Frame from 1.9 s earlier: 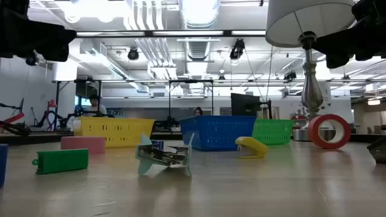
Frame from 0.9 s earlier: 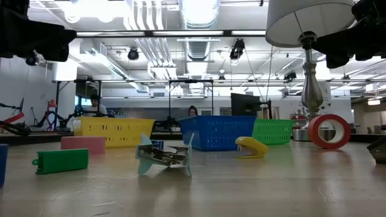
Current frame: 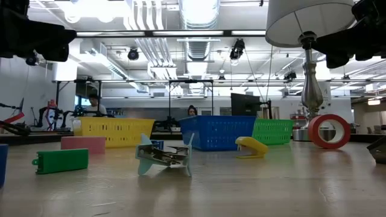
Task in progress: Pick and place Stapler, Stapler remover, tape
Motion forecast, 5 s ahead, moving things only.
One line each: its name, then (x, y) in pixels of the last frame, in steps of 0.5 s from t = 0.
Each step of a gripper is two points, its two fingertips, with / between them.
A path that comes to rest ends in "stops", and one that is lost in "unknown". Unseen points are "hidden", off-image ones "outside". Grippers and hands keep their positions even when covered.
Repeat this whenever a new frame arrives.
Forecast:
robot's left gripper: (74, 42)/(63, 39) (74, 42)/(63, 39) (74, 42)/(63, 39) (74, 42)/(63, 39) (74, 42)/(63, 39) (74, 42)/(63, 39) (74, 42)/(63, 39) (74, 42)/(63, 39) (76, 36)/(66, 31) (76, 19)/(66, 10) (79, 1)/outside
robot's right gripper: (316, 43)/(311, 46) (316, 44)/(312, 45) (316, 44)/(311, 46) (316, 44)/(312, 45) (316, 44)/(311, 46) (316, 44)/(312, 45) (316, 44)/(311, 46) (315, 42)/(312, 44) (315, 31)/(311, 36) (323, 13)/(314, 21) (311, 17)/(304, 26)

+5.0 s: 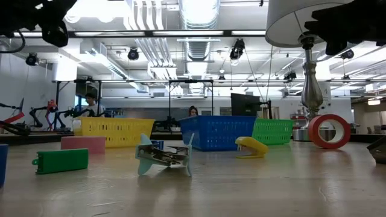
small blue stapler: (154, 145) (154, 145) (154, 145) (154, 145) (154, 145) (154, 145) (155, 145) (149, 113) (142, 77) hidden hidden
robot's left gripper: (79, 1)/outside outside (135, 42)/(123, 42) (167, 98)/(152, 104) (161, 140)/(146, 149) (158, 144)/(149, 150) (155, 145)/(153, 147) (148, 115)/(146, 116) (136, 79)/(134, 80) (123, 126)/(122, 128) (122, 131)/(120, 134)
robot's right gripper: (311, 17)/(304, 26) outside/(297, 2) (287, 6)/(282, 16) (280, 17)/(276, 26) stops

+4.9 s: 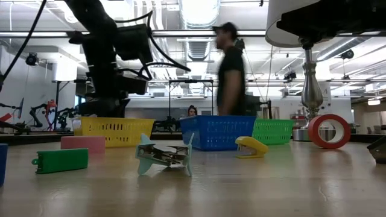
green stapler: (62, 162) (62, 162) (62, 162) (62, 162) (62, 162) (69, 162) (70, 161) (69, 161) (69, 160) (73, 157) (89, 133)
robot's left gripper: (122, 131)/(120, 134) (134, 117)/(130, 122) (150, 86)/(149, 87) (132, 61)/(128, 49) (99, 89)/(96, 75) (91, 149)/(88, 146) (86, 136)/(83, 133) (81, 143)/(77, 142) (79, 153)/(75, 154) (74, 164)/(71, 166) (96, 130)/(95, 131)
robot's right gripper: (280, 19)/(276, 26) (280, 19)/(276, 25) (279, 20)/(275, 26) (279, 20)/(275, 26) (279, 3)/(276, 8) outside outside outside (250, 14)/(248, 23) (235, 24)/(234, 31) (234, 26)/(233, 32)

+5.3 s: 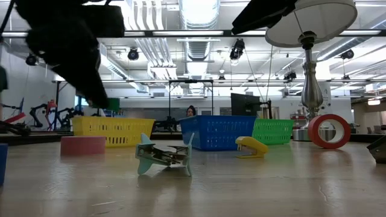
green stapler: (105, 104) (113, 98) hidden hidden hidden hidden hidden hidden hidden hidden hidden
robot's left gripper: (108, 105)/(108, 106) (114, 102)/(115, 103) (94, 130)/(95, 132) (88, 139)/(89, 143) (104, 128)/(106, 132) (121, 115)/(122, 117) (131, 108)/(132, 109) (138, 100)/(137, 100) (139, 99)/(139, 99) (145, 93)/(144, 93) (145, 93)/(144, 92)
robot's right gripper: (234, 27)/(233, 32) (234, 27)/(233, 32) (235, 28)/(234, 34) (235, 28)/(234, 34) (235, 29)/(234, 34) (246, 35)/(241, 42) (262, 47)/(252, 57) (272, 70)/(261, 79) (268, 78)/(257, 88) (247, 121)/(237, 126) (245, 141)/(237, 142)

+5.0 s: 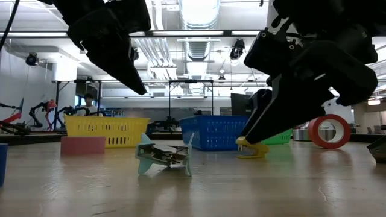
yellow stapler: (252, 148) (253, 148) (228, 115) (202, 82) (177, 63) (161, 64) (157, 65) (157, 65) (156, 65) (138, 78) hidden
robot's left gripper: (145, 93)/(144, 92) (144, 93)/(143, 92) (145, 91)/(144, 90) (151, 88)/(150, 86) (150, 89)/(146, 84) (157, 81)/(152, 74) (158, 80)/(155, 77) (157, 81)/(155, 78) (156, 82)/(154, 80) (139, 93)/(139, 93) (98, 115)/(99, 115)
robot's right gripper: (245, 141)/(237, 142) (247, 154)/(242, 153) (236, 144)/(234, 144) (194, 88)/(193, 92) (163, 50)/(164, 55) (148, 66)/(150, 70) (147, 68)/(150, 72) (147, 68)/(151, 73) (149, 63)/(154, 70) (170, 44)/(172, 53) (172, 49)/(174, 58)

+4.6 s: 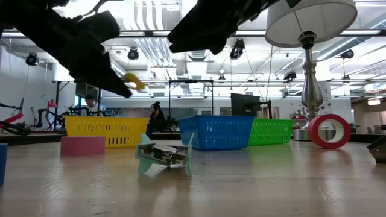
black staple remover: (381, 150) (381, 150) (381, 150) (381, 150) (381, 150) (381, 150) (381, 150) (381, 150) hidden hidden (316, 92)
robot's left gripper: (130, 94)/(130, 94) (94, 123)/(95, 123) (99, 130)/(100, 131) (103, 126)/(104, 127) (133, 86)/(134, 84) (126, 81)/(123, 77) (123, 79)/(119, 75) stops
robot's right gripper: (170, 40)/(172, 50) (172, 49)/(174, 58) (172, 51)/(175, 60) (176, 52)/(177, 62) (206, 66)/(200, 78) (227, 62)/(214, 76) (316, 117)/(304, 123) (375, 132)/(362, 137) outside outside (359, 121)/(354, 123)

